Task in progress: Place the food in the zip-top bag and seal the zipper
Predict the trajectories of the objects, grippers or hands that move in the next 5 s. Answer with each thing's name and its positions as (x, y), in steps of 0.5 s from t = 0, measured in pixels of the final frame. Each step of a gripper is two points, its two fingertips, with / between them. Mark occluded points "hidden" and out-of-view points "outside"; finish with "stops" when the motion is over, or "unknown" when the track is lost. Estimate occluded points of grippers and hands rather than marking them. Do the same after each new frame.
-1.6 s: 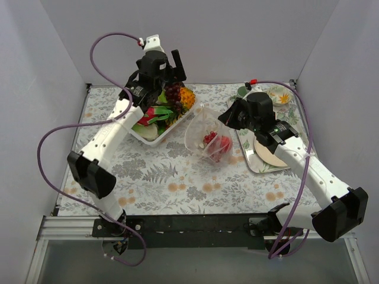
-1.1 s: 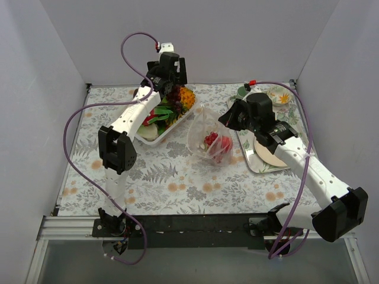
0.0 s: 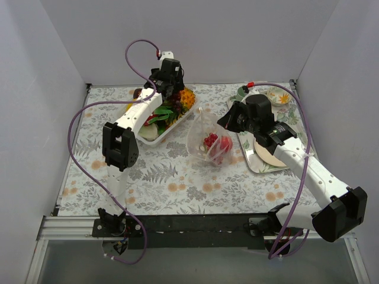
bunch of dark purple grapes: (174, 98) (173, 96) (171, 94) (169, 91) (169, 91) (169, 90) (169, 90) (169, 90) (168, 87) (168, 83) (174, 105)
robot's left gripper: (164, 86)/(177, 84) (167, 85)/(174, 84) (165, 76)/(172, 74) (159, 68)/(171, 66) (150, 76)/(166, 73) (155, 83)/(169, 82) (156, 87)/(170, 85) (161, 88)/(167, 87) (162, 86)/(167, 85) (162, 77)/(167, 76) (168, 101)/(172, 101)

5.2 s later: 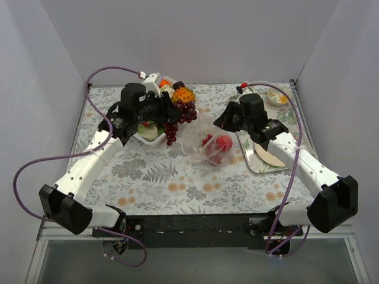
clear zip-top bag: (207, 141) (208, 141) (210, 143) (210, 144) (204, 152) (200, 154) (200, 150) (201, 153) (203, 155) (196, 152) (199, 147)
bunch of dark purple grapes: (179, 120) (186, 134) (190, 137) (190, 143) (189, 146) (193, 148) (201, 150) (200, 153) (201, 154) (195, 148) (200, 146)
round bright red fruit: (224, 143) (225, 143) (225, 144) (224, 144) (222, 150) (219, 157) (219, 157) (219, 158) (220, 160) (196, 158) (204, 160)
small red berry cluster: (211, 148) (212, 147) (214, 150) (214, 151) (210, 157) (205, 162) (206, 165) (207, 168) (208, 170) (190, 161) (195, 165)
robot's left gripper: (178, 114)/(183, 114) (187, 132)/(192, 132) (191, 132)/(196, 132) (190, 141)/(195, 141) (191, 139)/(196, 139) (187, 135)/(198, 135) (178, 124)/(190, 124) (169, 146)/(178, 145) (171, 155)/(178, 154) (205, 130)/(205, 130) (195, 138)/(195, 138)
robot's right gripper: (216, 122)/(216, 122) (216, 120)/(216, 120) (209, 129)/(209, 129) (210, 127)/(210, 127) (199, 135)/(199, 135) (196, 134)/(196, 134) (204, 127)/(204, 127) (206, 130)/(206, 130) (207, 131)/(207, 131) (210, 128)/(210, 128) (215, 123)/(215, 123)

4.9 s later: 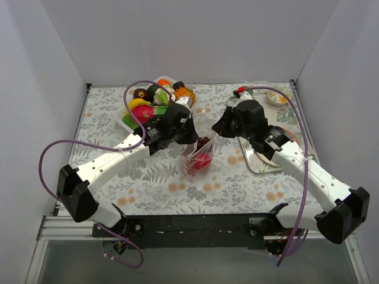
clear zip-top bag: (198, 147) (205, 147) stops
bunch of dark purple grapes: (198, 146) (205, 147) stops
round bright red fruit: (202, 160) (213, 159) (220, 158) stops
small red berry cluster: (192, 165) (205, 166) (213, 167) stops
robot's left gripper: (198, 137)/(198, 137) (189, 137)/(195, 137) (162, 105)/(177, 101) (138, 89)/(153, 83) (130, 90)/(147, 85) (137, 87)/(154, 82) (153, 89)/(171, 85) (156, 92)/(174, 89) (160, 93)/(171, 91) (161, 91)/(169, 89) (159, 85)/(168, 83)

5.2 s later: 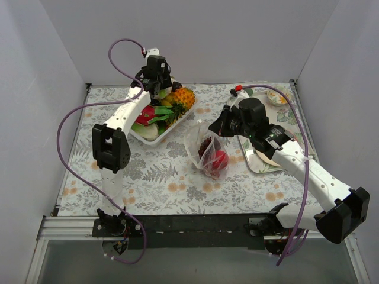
white cauliflower with green leaves: (165, 88) (164, 86) (164, 76) (172, 99) (183, 131) (195, 135) (203, 143) (201, 148) (204, 146) (211, 146) (214, 150)
robot's left gripper: (158, 83)/(167, 81) (157, 81)/(166, 79) (156, 71)/(166, 68) (162, 96)/(170, 91) (176, 134)/(180, 128) (187, 134)/(191, 128) (195, 142)/(199, 135) (194, 147)/(199, 141) (194, 150)/(200, 144) (205, 140)/(212, 134) (203, 138)/(218, 130)

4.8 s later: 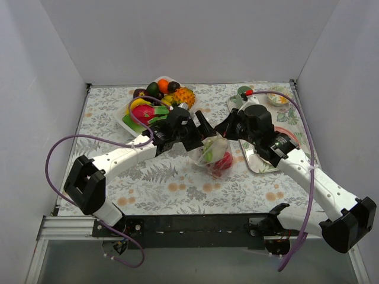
clear zip-top bag: (211, 153) (211, 151) (214, 150) (214, 150) (213, 146) (222, 146) (215, 147) (219, 150) stops
bunch of dark purple grapes: hidden (212, 146) (213, 146) (213, 145) (211, 142) (224, 141) (216, 142) (216, 145) stops
white cauliflower with green leaves: (214, 150) (214, 150) (215, 150) (215, 151) (215, 149) (223, 150) (218, 152) (223, 156) stops
round bright red fruit: (224, 160) (224, 160) (225, 160) (225, 161) (217, 159) (233, 155) (229, 155) (234, 156) (239, 156) stops
small red berry cluster: (217, 169) (217, 169) (218, 169) (218, 170) (212, 167) (228, 165) (224, 166) (231, 167) (236, 168) stops
robot's left gripper: (204, 144)/(218, 134) (193, 126)/(201, 122) (183, 142)/(192, 140) (188, 145)/(195, 144) (207, 132)/(207, 132) (200, 135)/(204, 134) (159, 88)/(172, 83) (140, 80)/(156, 76) (134, 88)/(151, 85) (135, 93)/(150, 90) (136, 96)/(149, 93)
robot's right gripper: (216, 127)/(216, 127) (219, 126)/(219, 126) (219, 126)/(219, 126) (219, 127)/(219, 127) (229, 122)/(229, 122) (227, 119)/(227, 119) (225, 121)/(225, 121) (223, 126)/(223, 126) stops

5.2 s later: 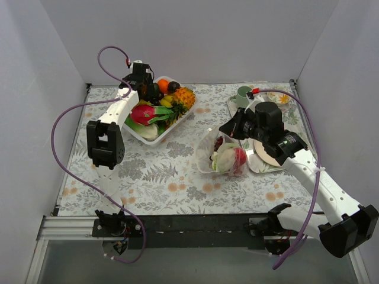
dark red apple: (141, 94) (141, 93) (140, 90) (149, 90) (178, 113) (202, 134) (214, 143) (213, 142) (206, 151) (203, 156) (201, 156)
robot's left gripper: (136, 96)/(149, 94) (136, 94)/(149, 91) (138, 90)/(151, 87) (144, 83)/(157, 79) (172, 112)/(184, 109) (197, 137)/(208, 136) (208, 142)/(220, 142) (209, 135)/(227, 136) (205, 135)/(222, 137) (195, 127)/(212, 128) (187, 142)/(197, 142)

